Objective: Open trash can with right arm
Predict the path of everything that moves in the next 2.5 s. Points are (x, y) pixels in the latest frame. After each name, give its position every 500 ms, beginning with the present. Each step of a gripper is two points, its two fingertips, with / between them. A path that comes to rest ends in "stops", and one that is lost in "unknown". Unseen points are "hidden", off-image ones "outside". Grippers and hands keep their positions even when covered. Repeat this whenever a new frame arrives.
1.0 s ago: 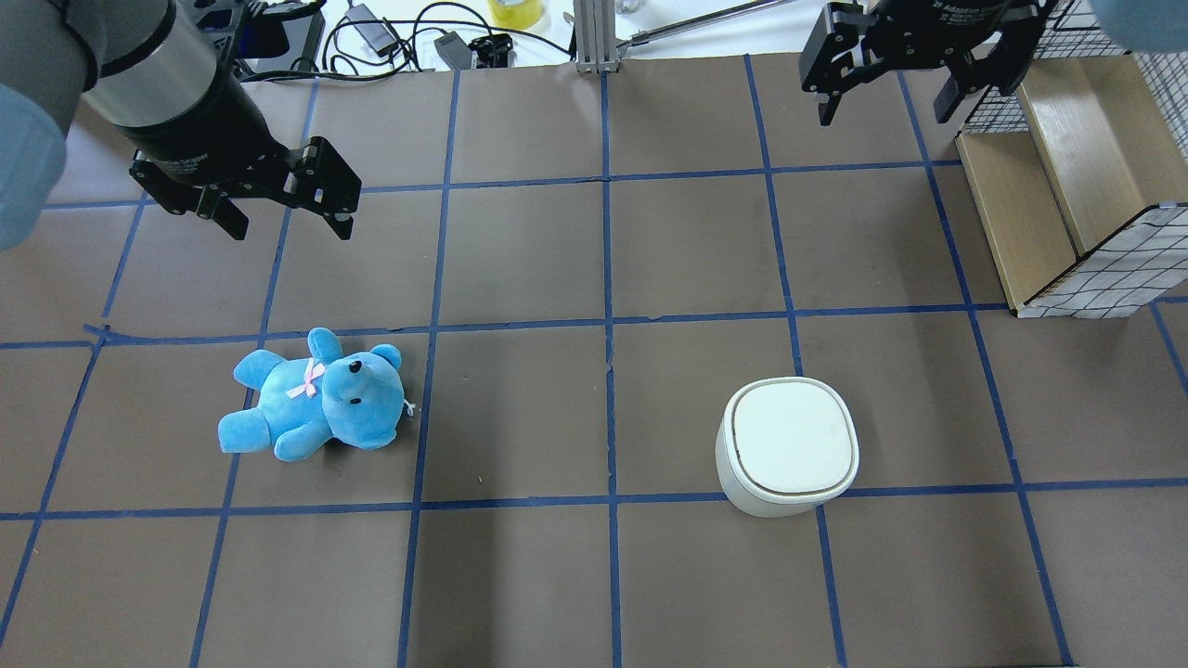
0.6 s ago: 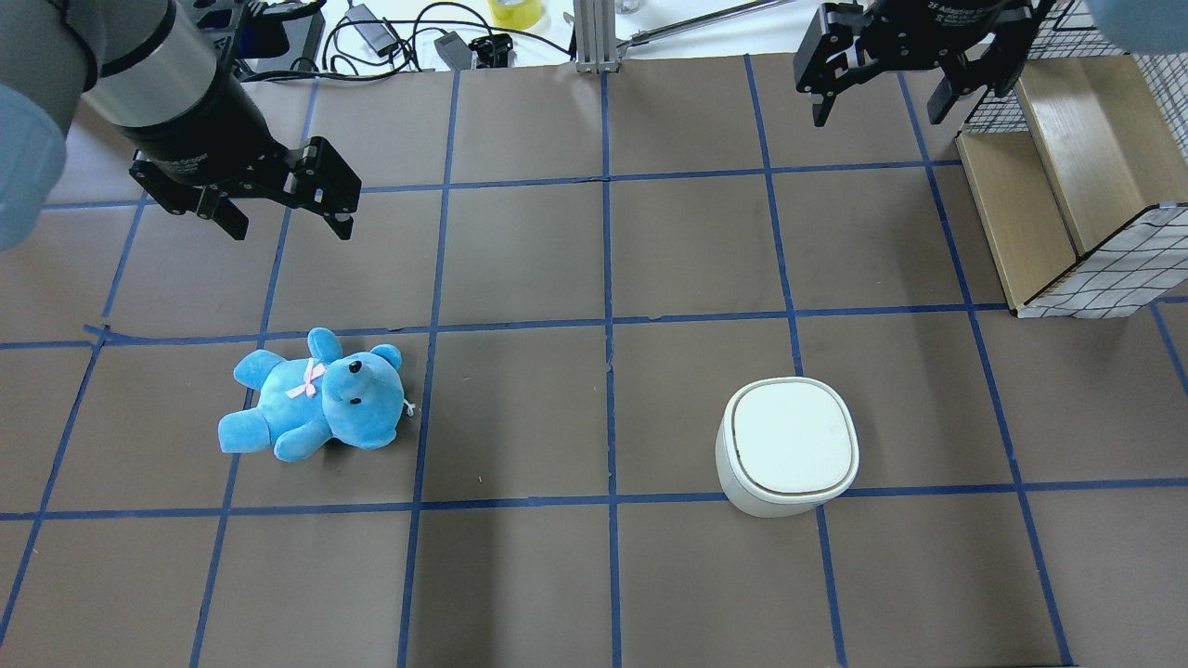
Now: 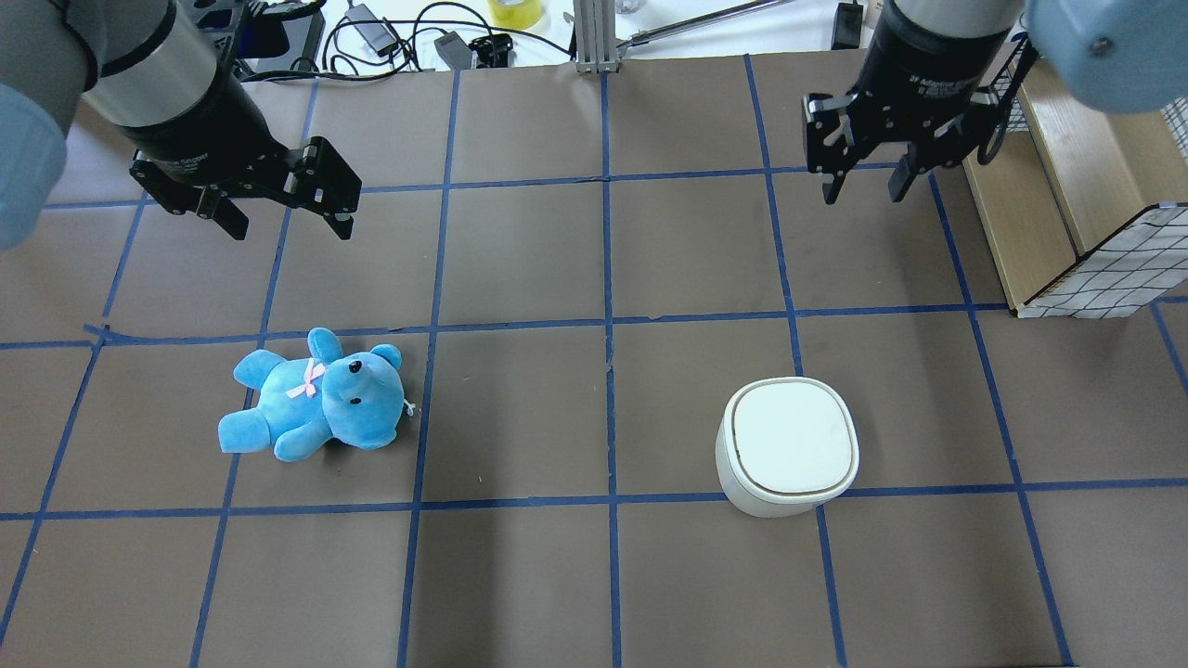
robot's right gripper: (828, 190)/(899, 188) (841, 340)/(842, 340) (805, 425)/(806, 425) (797, 428)/(802, 428) (760, 389)/(834, 394) (782, 240)/(888, 238)

